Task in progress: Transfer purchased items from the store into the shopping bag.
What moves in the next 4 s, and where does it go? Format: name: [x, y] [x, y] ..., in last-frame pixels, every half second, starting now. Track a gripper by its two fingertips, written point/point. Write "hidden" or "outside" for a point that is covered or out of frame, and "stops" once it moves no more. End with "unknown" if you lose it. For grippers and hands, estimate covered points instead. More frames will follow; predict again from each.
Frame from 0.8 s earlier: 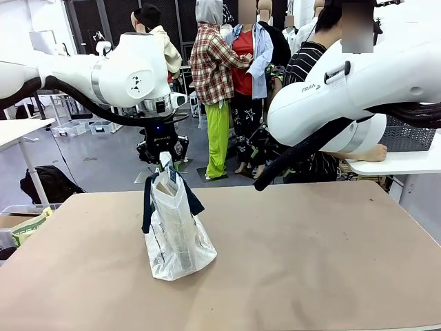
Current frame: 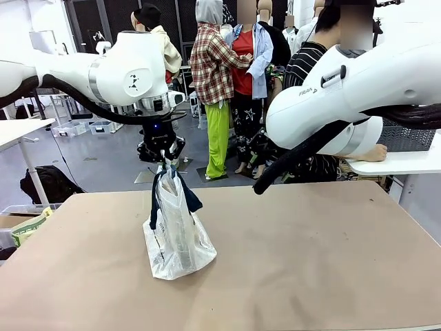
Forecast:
white shopping bag with blue handles: [177, 226] [151, 204] [94, 198] [67, 206] [47, 219] stops
robot's left gripper: [170, 172]/[169, 172] [145, 151]/[143, 151] [97, 139]/[95, 139] [53, 152]/[52, 152] [46, 158]/[39, 159] [50, 137]/[25, 143] outside outside outside
robot's right gripper: [283, 179]/[255, 161] [283, 178]/[255, 159] [284, 178]/[256, 160] [295, 175]/[266, 157] [354, 172]/[325, 148] [386, 178]/[359, 149] [420, 183]/[396, 151] [440, 185]/[420, 152] [439, 184]/[419, 151]

